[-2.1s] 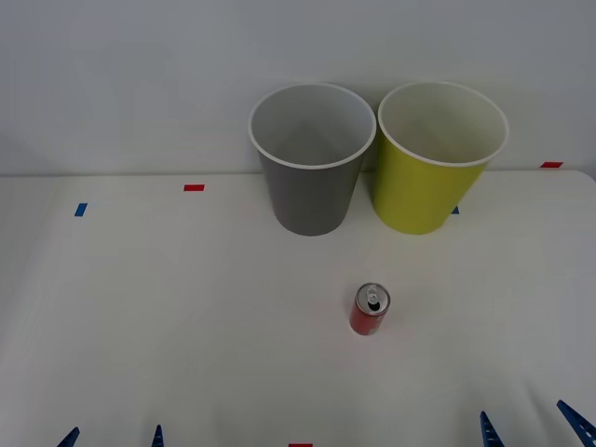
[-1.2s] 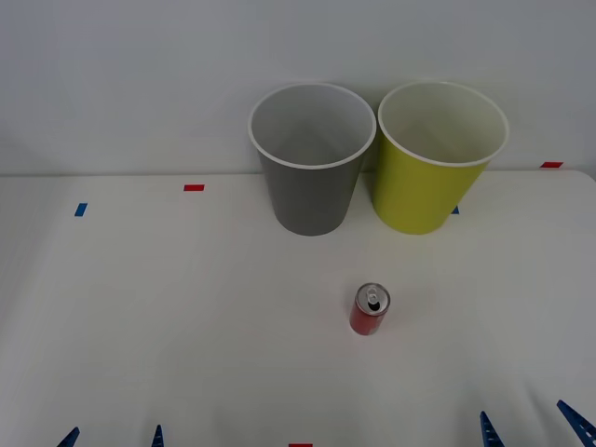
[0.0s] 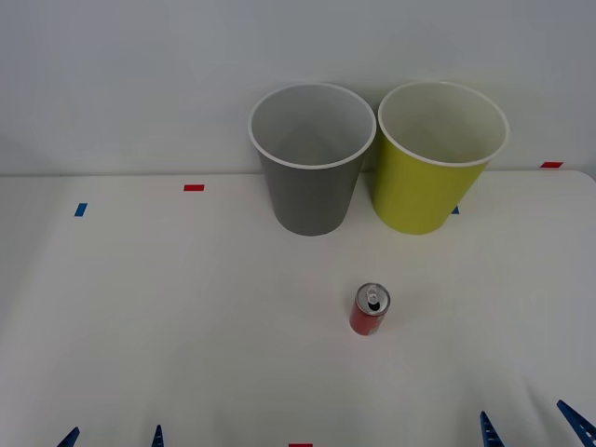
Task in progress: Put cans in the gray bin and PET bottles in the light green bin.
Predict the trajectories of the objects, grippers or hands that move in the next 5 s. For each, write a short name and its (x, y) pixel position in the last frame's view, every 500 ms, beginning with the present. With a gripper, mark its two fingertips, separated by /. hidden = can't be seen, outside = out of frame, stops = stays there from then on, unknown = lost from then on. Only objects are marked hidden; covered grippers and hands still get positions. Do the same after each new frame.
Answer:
red soda can: (370, 309) (370, 309) (370, 309) (370, 309) (370, 309) (370, 309) (370, 309) (375, 309) (381, 304) (392, 284) (395, 218)
robot's right gripper: (487, 415)/(558, 403) (485, 418)/(555, 408) (464, 407)/(533, 393) (406, 376)/(471, 356) (382, 346)/(442, 326) (361, 325)/(419, 305) (346, 306)/(400, 283) (357, 293)/(379, 284) (368, 286)/(371, 285) (378, 267)/(382, 265) (395, 237)/(399, 235)

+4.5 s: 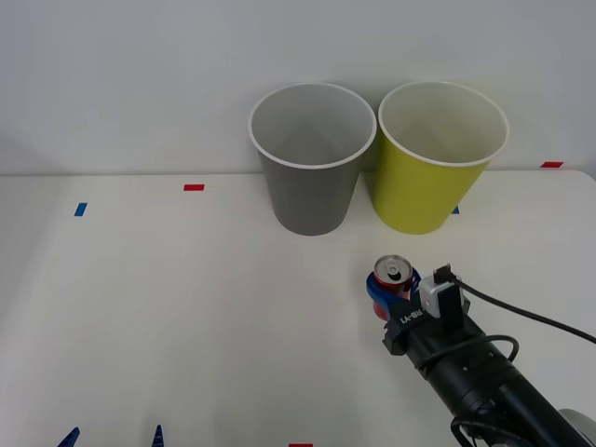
red soda can: (392, 289) (394, 222) (397, 156) (378, 95) (346, 55) (321, 61) (307, 73) (308, 128) hidden hidden hidden
robot's right gripper: (377, 268)/(381, 267) (394, 241)/(398, 239) (386, 150)/(391, 147) (360, 71)/(365, 70) (329, 24)/(333, 23) (305, 36)/(309, 35) (290, 41)/(294, 40) (269, 37)/(319, 24) (273, 21)/(340, 6) (368, 61)/(437, 43) (446, 139)/(520, 122)

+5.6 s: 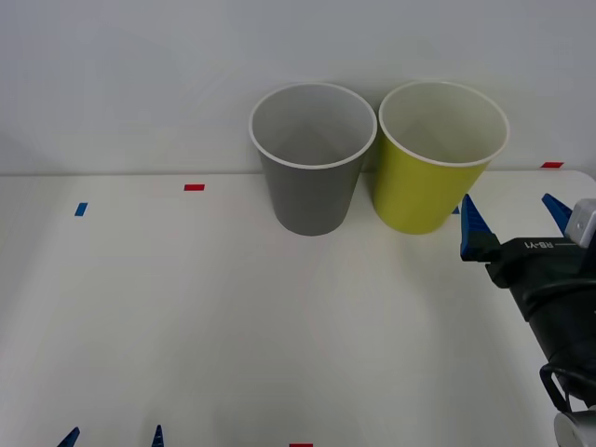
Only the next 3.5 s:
robot's right gripper: (469, 196)/(543, 195) (472, 227)/(542, 222) (475, 279)/(543, 273) (480, 341)/(547, 332) (494, 398)/(567, 387) (503, 429)/(576, 424) stops

